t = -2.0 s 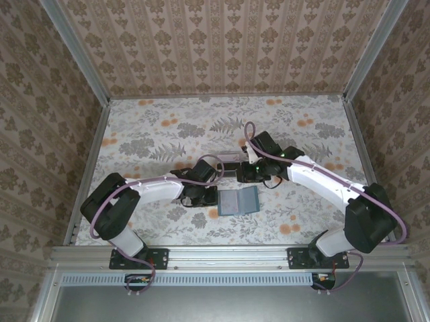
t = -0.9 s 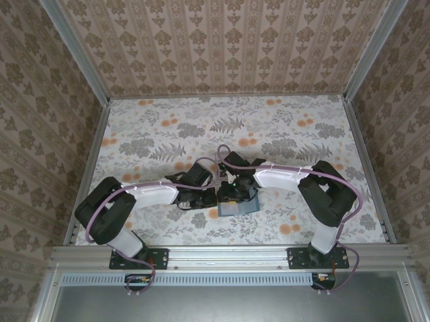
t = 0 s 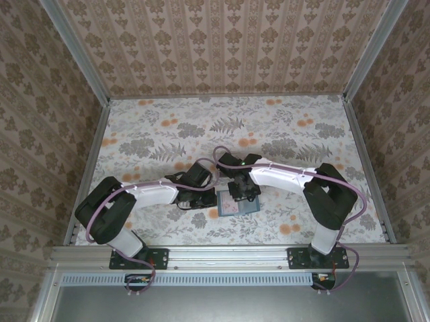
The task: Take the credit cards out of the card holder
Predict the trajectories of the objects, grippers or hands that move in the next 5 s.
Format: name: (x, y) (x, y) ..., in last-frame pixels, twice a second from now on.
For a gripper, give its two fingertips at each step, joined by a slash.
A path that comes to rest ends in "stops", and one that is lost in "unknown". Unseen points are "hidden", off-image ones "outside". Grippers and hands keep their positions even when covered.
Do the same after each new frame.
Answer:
robot's left gripper: (214, 204)/(215, 204) (214, 204)/(215, 203) (214, 201)/(215, 201) (220, 199)/(221, 199) stops
robot's right gripper: (240, 198)/(245, 197) (248, 200)/(255, 198) (251, 196)/(258, 195) (235, 195)/(239, 195) (231, 198)/(234, 198) (231, 199)/(237, 200) (231, 198)/(238, 199) (233, 197)/(239, 197) (234, 200)/(239, 201) (232, 199)/(235, 199) (239, 197)/(241, 197)

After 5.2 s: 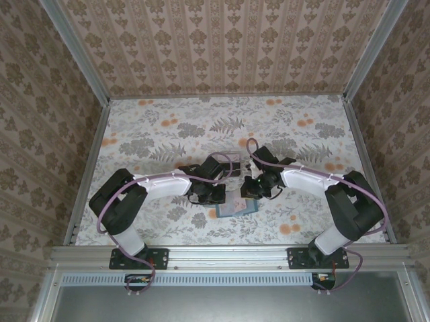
pale pink patterned credit card: (238, 201) (245, 201) (244, 191) (244, 182) (240, 172) (233, 161) (230, 156) stops
robot's left gripper: (221, 202)/(222, 202) (221, 202)/(222, 202) (215, 198)/(219, 198) (211, 201)/(214, 201) (212, 204)/(214, 203) (206, 204)/(209, 204) (205, 198)/(208, 198) (202, 195)/(205, 194) (200, 195)/(204, 194) (201, 195)/(204, 194) (206, 199)/(209, 199)
robot's right gripper: (242, 196)/(244, 197) (246, 197)/(248, 197) (247, 196)/(248, 196) (245, 180)/(246, 180) (245, 171)/(245, 171) (239, 162)/(239, 162) (232, 155)/(232, 154) (230, 151)/(230, 151) (230, 157)/(230, 155) (229, 150)/(229, 146) (233, 151)/(237, 145)

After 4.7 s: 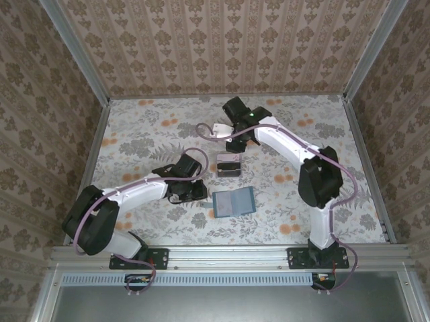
robot's left gripper: (201, 196)/(205, 195) (209, 199)/(212, 199) (213, 201)/(215, 201) (211, 204)/(213, 204) stops
robot's right gripper: (230, 148)/(231, 143) (236, 162)/(241, 157) (241, 171)/(246, 168) (236, 180)/(241, 179) (228, 192)/(233, 192) (220, 201)/(224, 201) (220, 202)/(228, 202) (228, 200)/(239, 198) (235, 198)/(238, 197) (243, 200)/(247, 199) (249, 200)/(256, 198)

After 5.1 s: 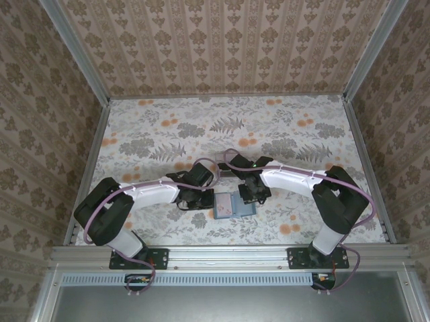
robot's left gripper: (210, 205)/(212, 205) (214, 201)/(215, 200) (224, 200)/(225, 200) (237, 201)/(238, 201) (236, 200)/(237, 200) (224, 197)/(225, 197) (217, 201)/(218, 201) (217, 202)/(219, 202) (217, 203)/(218, 203) (216, 204)/(217, 204) (220, 201)/(221, 201)
robot's right gripper: (249, 200)/(256, 198) (246, 195)/(251, 194) (243, 196)/(248, 195) (243, 192)/(247, 192) (241, 198)/(242, 198) (237, 199)/(239, 200) (226, 199)/(230, 200) (225, 200)/(230, 201) (229, 200)/(234, 201) stops

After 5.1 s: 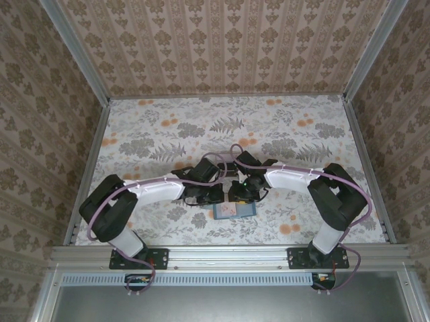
pale pink patterned credit card: (228, 205) (229, 205) (228, 205) (228, 204) (235, 203) (239, 203) (237, 204) (238, 196) (238, 177) (234, 162) (228, 154)
robot's left gripper: (221, 200)/(222, 200) (222, 202)/(223, 202) (222, 202)/(223, 202) (221, 202)/(222, 202) (220, 203)/(222, 202) (220, 203)/(222, 203) (220, 203)/(221, 203) (218, 204)/(220, 204) (222, 197)/(223, 197) (207, 198)/(209, 198) (191, 200)/(194, 199)
robot's right gripper: (231, 201)/(237, 202) (230, 202)/(236, 203) (232, 202)/(235, 202) (234, 199)/(234, 200) (241, 199)/(242, 199) (243, 199)/(243, 199) (238, 202)/(239, 202) (238, 198)/(239, 198) (242, 174)/(243, 174) (239, 164)/(240, 164) (231, 154)/(231, 153)

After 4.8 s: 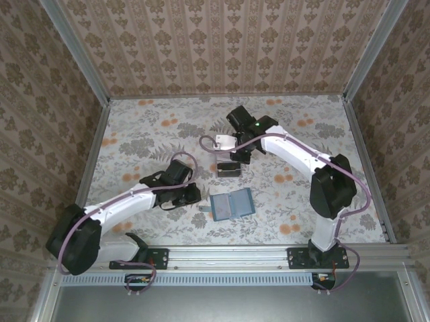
robot's left gripper: (196, 199)/(199, 198) (189, 200)/(192, 199) (186, 202)/(190, 201) (185, 202)/(189, 201) (170, 182)/(191, 178) (135, 165)/(159, 163) (125, 163)/(148, 160) (125, 149)/(149, 147) (157, 153)/(176, 152) (199, 191)/(207, 189) (206, 204)/(208, 203)
robot's right gripper: (233, 156)/(233, 156) (229, 154)/(229, 153) (230, 158)/(230, 157) (232, 154)/(232, 149) (249, 158)/(258, 137) (278, 157)/(301, 149) (288, 147)/(311, 146) (288, 148)/(310, 147) (272, 144)/(288, 144) (236, 184)/(245, 185) (220, 201)/(225, 202)

